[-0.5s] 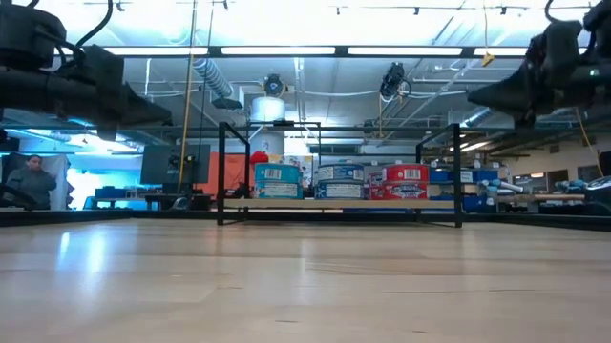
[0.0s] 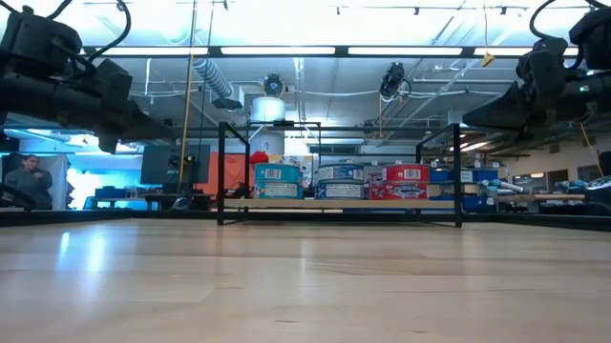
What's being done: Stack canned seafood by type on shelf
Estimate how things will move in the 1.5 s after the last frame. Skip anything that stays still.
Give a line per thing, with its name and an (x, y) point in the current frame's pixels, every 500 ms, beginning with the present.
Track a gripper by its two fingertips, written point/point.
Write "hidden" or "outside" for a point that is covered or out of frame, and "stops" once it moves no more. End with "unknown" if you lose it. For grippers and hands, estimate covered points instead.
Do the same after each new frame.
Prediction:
robot's left gripper: (173, 136)/(173, 135) (176, 119)/(177, 119) stops

